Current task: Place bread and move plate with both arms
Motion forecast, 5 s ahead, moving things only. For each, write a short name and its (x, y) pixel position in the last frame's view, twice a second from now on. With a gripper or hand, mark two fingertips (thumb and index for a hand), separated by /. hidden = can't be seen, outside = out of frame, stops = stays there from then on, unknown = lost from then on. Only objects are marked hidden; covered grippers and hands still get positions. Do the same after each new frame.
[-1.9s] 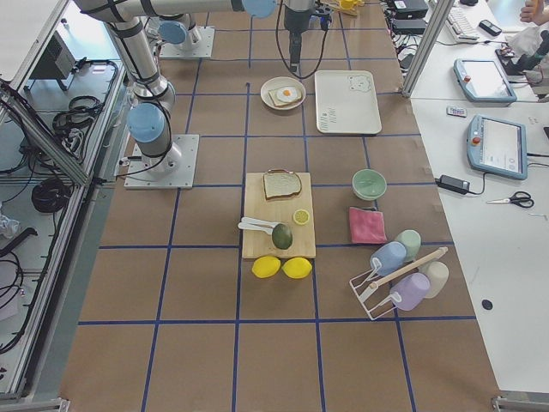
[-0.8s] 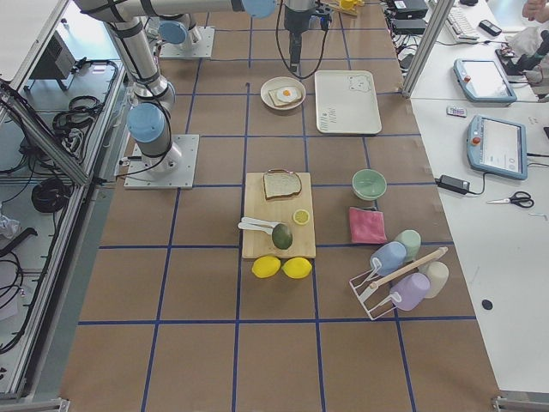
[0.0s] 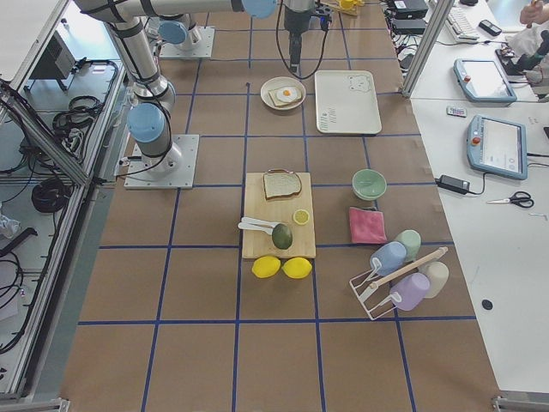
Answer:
person's hand: (525, 22)/(521, 19) (519, 26)/(514, 23) (513, 30)/(507, 28) (507, 34)/(500, 32) (499, 32)/(492, 29) (492, 30)/(484, 27) (485, 27)/(476, 25) (484, 23)/(477, 20) stops
robot's right gripper: (293, 56)/(293, 72) (293, 56)/(293, 72) (293, 59)/(295, 75) (292, 66)/(294, 82) (292, 80)/(293, 97) (298, 109)/(297, 125) (296, 140)/(295, 154) (296, 159)/(294, 171) (295, 166)/(294, 177) (295, 171)/(294, 181) (292, 172)/(290, 181)

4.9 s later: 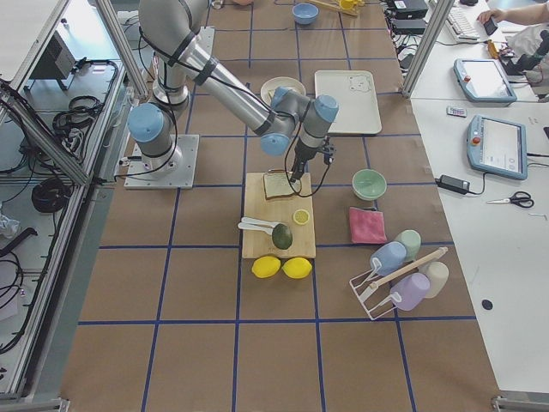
plain bread slice: (281, 185) (281, 185) (281, 186) (281, 175) (282, 161) (284, 128) (287, 96) (286, 93) (286, 90) stops
person's hand: (486, 21)/(479, 21) (486, 18)/(480, 17) (486, 16)/(480, 13) (487, 17)/(480, 15) (488, 19)/(480, 19) (487, 17)/(480, 16) (486, 15)/(479, 11) (485, 14)/(479, 11) (485, 14)/(478, 10) (487, 18)/(480, 16) (489, 21)/(481, 21)
robot's right gripper: (293, 172)/(291, 181) (290, 174)/(289, 180) (289, 177)/(289, 179) (286, 171)/(286, 172) (290, 148)/(289, 150) (297, 101)/(296, 102) (295, 71)/(294, 72) (292, 71)/(291, 72) (291, 77)/(291, 77) (296, 73)/(294, 78) (301, 66)/(297, 78)

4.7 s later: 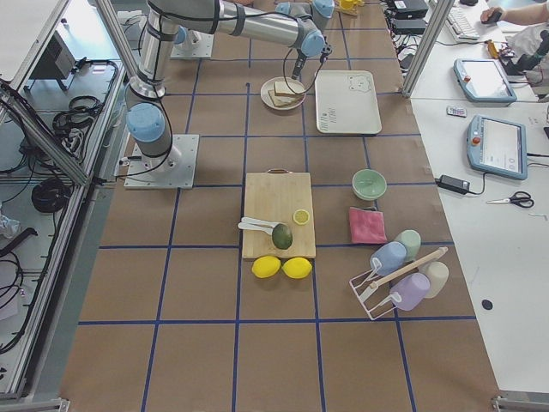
robot's left gripper: outside outside outside (290, 16)/(292, 27) (288, 38)/(290, 49) (282, 58)/(285, 70) (281, 67)/(282, 79) (281, 72)/(282, 78) (282, 76)/(282, 77) (285, 72)/(285, 73) (295, 61)/(295, 62)
robot's right gripper: (298, 70)/(294, 79) (305, 66)/(304, 80) (300, 62)/(303, 78) (299, 56)/(304, 72) stops

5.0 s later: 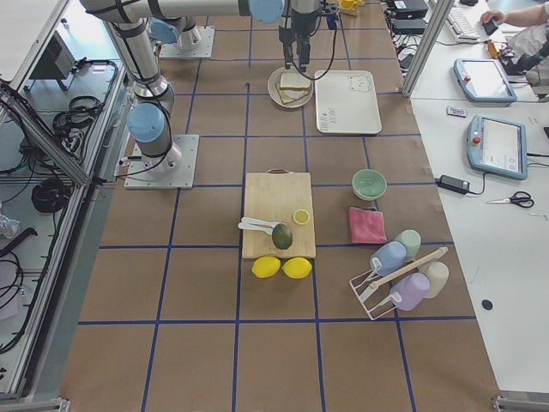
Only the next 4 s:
plain bread slice: (295, 82) (318, 81) (342, 80) (347, 84) stops
round cream plate: (290, 88) (314, 87) (338, 87) (344, 90) stops
bread slice with fried egg: (292, 90) (315, 89) (339, 89) (345, 93) stops
robot's left gripper: (296, 61)/(296, 61) (316, 57)/(316, 57) (335, 67)/(335, 68) (340, 75)/(341, 75) (338, 73)/(340, 76) (328, 45)/(333, 53) (311, 12)/(315, 20) outside/(294, 5) outside

